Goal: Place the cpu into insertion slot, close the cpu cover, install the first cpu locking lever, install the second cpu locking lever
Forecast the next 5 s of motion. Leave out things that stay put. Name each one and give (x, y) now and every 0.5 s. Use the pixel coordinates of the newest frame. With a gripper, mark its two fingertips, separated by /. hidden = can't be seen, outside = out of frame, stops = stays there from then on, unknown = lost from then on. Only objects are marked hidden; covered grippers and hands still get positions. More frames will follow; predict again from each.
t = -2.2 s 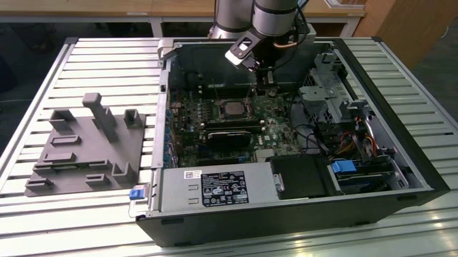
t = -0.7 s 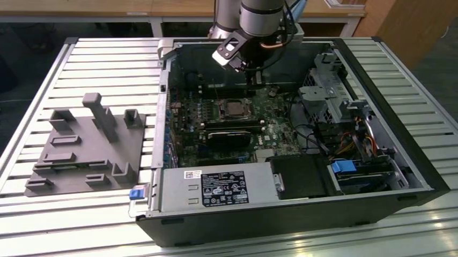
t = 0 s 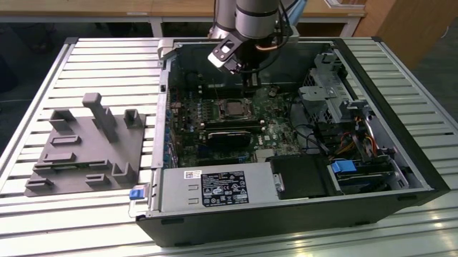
metal cpu socket cover: (242, 99) (240, 100) (239, 101) (237, 103) (236, 104) (235, 106) stops
gripper: (246, 102)/(246, 101) (244, 104)/(244, 103) (240, 105)/(240, 105) (237, 106)/(237, 105) (235, 107)/(234, 106) (231, 108)/(231, 107) stops

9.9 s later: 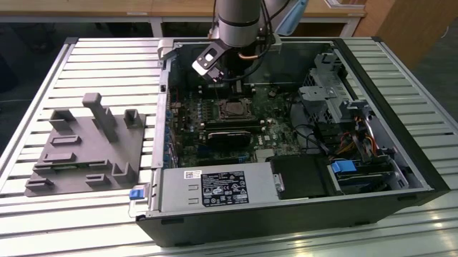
gripper: (234, 106)/(234, 106) (234, 105)/(234, 105) (234, 104)/(234, 104) (234, 103)/(234, 103) (234, 102)/(234, 101) (234, 101)/(234, 100) (235, 100)/(234, 100) (235, 97)/(235, 97) (235, 93)/(235, 92) stops

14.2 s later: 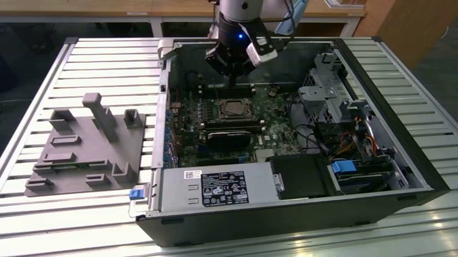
gripper: (232, 92)/(231, 92) (230, 92)/(230, 92) (225, 92)/(224, 92) (219, 93)/(218, 93) (217, 94)/(217, 94) (214, 94)/(213, 94) (211, 94)/(211, 94) (210, 92)/(210, 92) stops

